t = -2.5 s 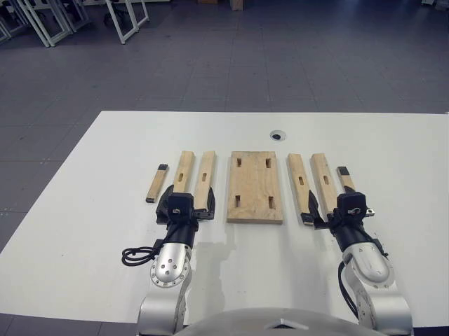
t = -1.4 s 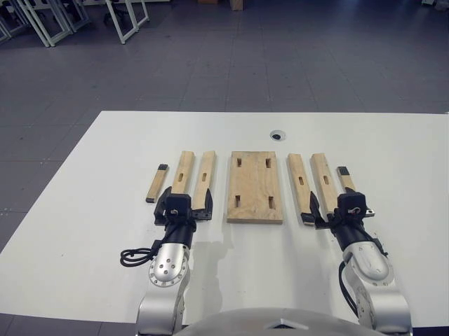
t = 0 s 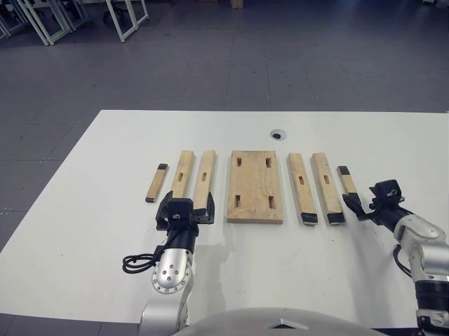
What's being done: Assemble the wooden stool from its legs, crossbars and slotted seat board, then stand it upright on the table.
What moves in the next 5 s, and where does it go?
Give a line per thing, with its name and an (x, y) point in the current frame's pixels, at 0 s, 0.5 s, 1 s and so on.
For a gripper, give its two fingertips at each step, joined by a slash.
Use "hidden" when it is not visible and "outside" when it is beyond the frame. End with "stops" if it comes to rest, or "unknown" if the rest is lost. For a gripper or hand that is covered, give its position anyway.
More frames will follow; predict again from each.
short wooden crossbar with black ends: (348, 185) (348, 185) (348, 185) (363, 163) (297, 120) (256, 131) (239, 149) (239, 150) (238, 149) (224, 151) (197, 151)
left gripper: (172, 190)/(210, 191) (170, 190)/(208, 190) (168, 190)/(207, 191) (197, 171)/(228, 176) (245, 136)/(246, 145) (251, 135)/(245, 144) (247, 133)/(239, 144) (242, 132)/(237, 140) (245, 134)/(240, 140) (229, 137)/(226, 142) (197, 139)/(200, 140)
right gripper: (343, 194)/(370, 188) (344, 197)/(370, 195) (346, 197)/(360, 195) (360, 175)/(372, 172) (298, 138)/(308, 133) (262, 151)/(271, 144) (247, 168)/(255, 161) (246, 168)/(254, 162) (247, 169)/(256, 160) (248, 176)/(267, 160) (265, 180)/(289, 167)

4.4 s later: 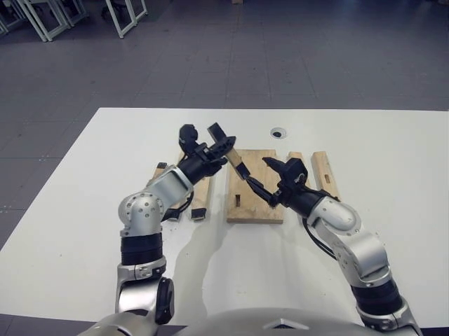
short wooden crossbar with black ends: (229, 150) (202, 151) (175, 152) (171, 156) (168, 160) (171, 168) (168, 172) (164, 172) stops
slotted wooden leg with black tip: (180, 184) (180, 184) (180, 184) (180, 184) (178, 185) (181, 192) (178, 196) stops
left gripper: (235, 137)/(232, 142) (203, 138)/(205, 141) (172, 140)/(179, 139) (167, 144)/(174, 143) (164, 149)/(171, 148) (166, 158)/(174, 156) (163, 171)/(176, 171) (161, 169)/(173, 168) outside outside outside
right gripper: (245, 176)/(262, 158) (262, 179)/(284, 166) (279, 183)/(306, 173) (281, 183)/(311, 173) (282, 182)/(311, 172) (282, 179)/(311, 169) stops

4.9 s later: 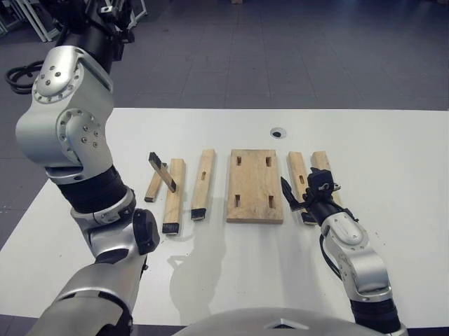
short wooden crossbar with black ends: (163, 172) (165, 172) (166, 173) (169, 174) (166, 174) (165, 173) (164, 34) (211, 51) (252, 65) (266, 61) (279, 56)
slotted wooden leg with black tip: (175, 195) (175, 195) (176, 196) (177, 197) (177, 197) (177, 196) (215, 48) (261, 71) (298, 89) (307, 88) (315, 86)
left gripper: outside outside (134, 159)/(180, 157) (149, 221)/(186, 222) (161, 215)/(182, 215) (166, 211)/(181, 210) (213, 95)/(209, 105) (242, 122)/(235, 130) (263, 145)/(254, 153) (253, 154)/(250, 172) (243, 164)/(245, 190)
right gripper: (281, 176)/(311, 167) (284, 178)/(314, 170) (286, 181)/(316, 175) (285, 185)/(315, 177) (285, 185)/(315, 177) (291, 167)/(323, 160) (279, 97)/(283, 107) (269, 100)/(268, 110) (263, 101)/(257, 112) (273, 95)/(268, 106) (283, 90)/(279, 100)

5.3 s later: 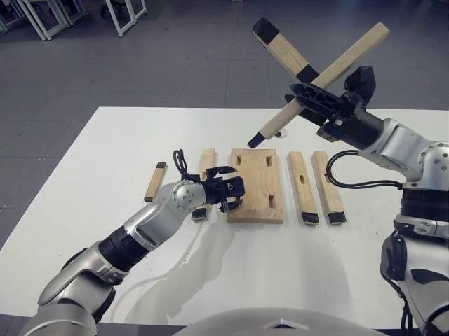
short wooden crossbar with black ends: (288, 54) (286, 65) (276, 101) (266, 133) (258, 137) (250, 149) (253, 167) (251, 167) (248, 161) (253, 155) (253, 153)
slotted wooden leg with black tip: (320, 85) (318, 91) (306, 118) (293, 143) (286, 146) (280, 154) (288, 166) (287, 166) (282, 161) (286, 156) (287, 155)
slotted wooden seat board: (254, 187) (249, 191) (240, 201) (234, 208) (231, 208) (234, 213) (248, 233) (246, 233) (242, 227) (244, 223) (245, 222)
left gripper: (237, 170)/(243, 202) (231, 178)/(232, 209) (220, 186)/(216, 217) (210, 189)/(205, 219) (207, 187)/(200, 218) (209, 192)/(204, 223) (229, 207)/(230, 242) (235, 209)/(237, 243) (237, 211)/(240, 244) (239, 210)/(243, 244) (241, 208)/(247, 241)
right gripper: (289, 86)/(285, 97) (287, 95)/(285, 103) (279, 128)/(282, 130) (270, 156)/(277, 152) (263, 161)/(269, 155) (258, 173)/(266, 163) (267, 190)/(276, 176) (266, 191)/(275, 176) (263, 188)/(272, 173) (271, 196)/(279, 177) (295, 179)/(309, 154)

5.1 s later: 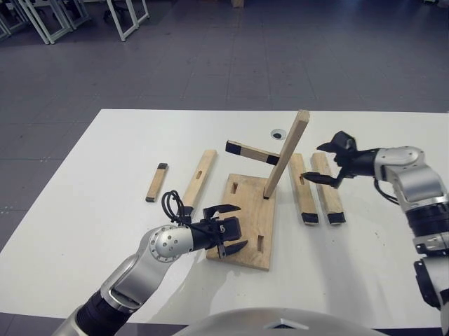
slotted wooden leg with black tip: (327, 188) (327, 188) (327, 188) (327, 188) (327, 188) (327, 188) (332, 187) (337, 165) (270, 76) (232, 155) (234, 166)
left gripper: (241, 208)/(248, 241) (240, 208)/(248, 240) (240, 208)/(248, 240) (239, 209)/(247, 241) (226, 201)/(246, 225) (211, 182)/(243, 204) (212, 177)/(245, 200) (218, 173)/(243, 192) (255, 150)/(239, 153) (262, 149)/(247, 153) (255, 165)/(246, 165)
right gripper: (300, 175)/(316, 148) (285, 112)/(294, 108) (275, 73)/(279, 83) (273, 70)/(275, 80) (341, 127)/(365, 134) (321, 202)/(349, 204) (328, 203)/(349, 202) (341, 189)/(358, 187) (314, 148)/(326, 134) (267, 207)/(275, 190) (265, 214)/(274, 197)

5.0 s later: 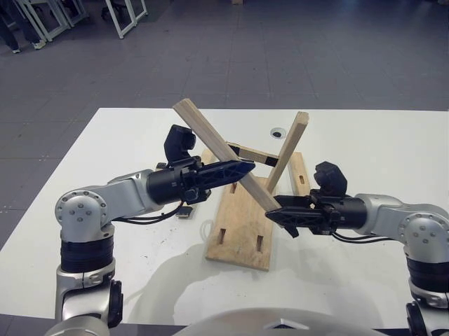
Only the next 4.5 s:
short wooden crossbar with black ends: (252, 155) (252, 155) (252, 155) (254, 157) (256, 161) (259, 165) (267, 169) stops
slotted wooden leg with black tip: (286, 156) (286, 156) (286, 156) (286, 155) (287, 153) (288, 152) (293, 151) stops
slotted wooden seat board: (244, 222) (244, 222) (244, 222) (254, 224) (267, 226) (279, 228) (293, 229) (292, 229) stops
slotted wooden leg with black tip: (234, 166) (229, 166) (196, 151) (189, 159) (189, 173) (189, 188) (205, 184) (221, 179) (225, 177) (230, 172)
left gripper: (255, 165)/(246, 165) (245, 162)/(236, 162) (215, 148)/(208, 149) (209, 159)/(202, 158) (210, 177)/(204, 172) (210, 195)/(205, 186) (226, 192)/(219, 182) (241, 187)/(233, 177) (243, 185)/(236, 174) (248, 182)/(240, 171)
right gripper: (265, 214)/(274, 197) (271, 197)/(275, 181) (263, 221)/(281, 201) (274, 231)/(289, 209) (291, 235)/(296, 211) (308, 239)/(304, 214) (311, 215)/(322, 188) (288, 218)/(302, 193) (285, 227)/(299, 203) (282, 230)/(296, 205)

